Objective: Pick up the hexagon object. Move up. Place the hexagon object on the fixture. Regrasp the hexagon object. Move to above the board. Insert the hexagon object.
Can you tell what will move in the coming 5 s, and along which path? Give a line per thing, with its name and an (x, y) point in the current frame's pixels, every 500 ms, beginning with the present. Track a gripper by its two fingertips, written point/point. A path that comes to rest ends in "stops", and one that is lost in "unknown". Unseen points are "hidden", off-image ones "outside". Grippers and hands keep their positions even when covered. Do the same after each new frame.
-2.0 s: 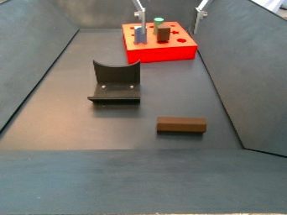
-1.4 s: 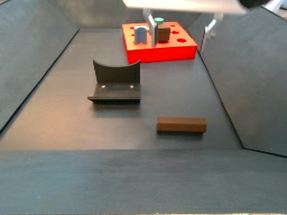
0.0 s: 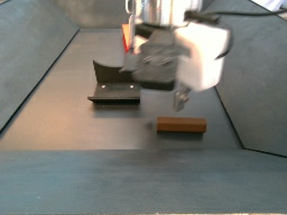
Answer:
brown hexagonal peg: (181, 125) (181, 124) (182, 124) (181, 118) (181, 116) (183, 115) (182, 109) (184, 92) (188, 72) (194, 48) (177, 32)
gripper: (152, 88)/(177, 107) (155, 100)/(173, 121) (160, 109)/(175, 133) (161, 110)/(175, 134) (164, 115)/(171, 126) (166, 115)/(173, 126) (165, 108)/(172, 118) (166, 93)/(174, 104) (168, 74)/(177, 85) (172, 50)/(182, 60) (149, 24)/(161, 30)

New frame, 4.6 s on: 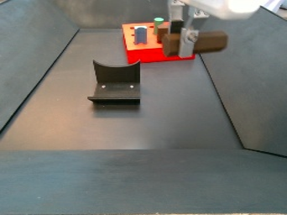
brown hexagonal peg: (195, 43) (172, 29) (150, 14) (127, 0) (118, 15) (114, 19) (115, 32) hidden hidden (116, 77) (116, 77)
gripper: (172, 46)/(183, 55) (145, 19)/(157, 25) (129, 7)/(144, 11) (116, 7)/(133, 10) (106, 25)/(124, 27) (105, 27)/(123, 27) (108, 44)/(125, 43) (110, 67)/(125, 67) (109, 86)/(123, 86) (98, 80)/(130, 80) (94, 61)/(129, 61)

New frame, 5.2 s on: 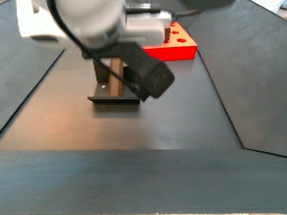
brown hexagonal peg: (116, 77) (116, 77) (116, 77) (116, 77) (116, 77) (116, 77) (116, 77) (116, 77) (116, 77) (118, 76) (114, 67)
gripper: (91, 51)/(129, 50) (91, 14)/(130, 12) (94, 8)/(131, 4) (94, 10)/(131, 5) (93, 9)/(132, 6) (94, 7)/(134, 5) (93, 6)/(133, 3) (98, 30)/(136, 26) (102, 55)/(136, 52) (103, 73)/(135, 70) (107, 63)/(122, 61)

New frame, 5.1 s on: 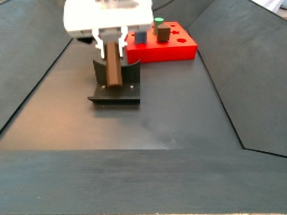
brown hexagonal peg: (113, 64) (107, 37) (103, 17) (99, 0) hidden hidden hidden hidden hidden (187, 2) (186, 11)
gripper: (106, 58)/(122, 57) (99, 32)/(117, 31) outside outside outside outside outside outside outside outside (179, 3)/(191, 5)

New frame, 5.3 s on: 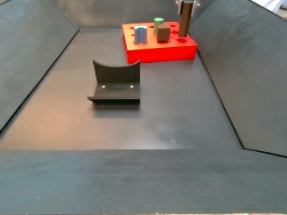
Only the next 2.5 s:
brown hexagonal peg: (185, 19) (184, 24) (182, 25) (186, 27) (187, 33) (183, 37)
gripper: (179, 13)/(191, 15) (179, 18)/(190, 20) (176, 19)/(187, 21) (183, 23)/(195, 24) (182, 28)/(193, 29) (178, 33)/(189, 34)

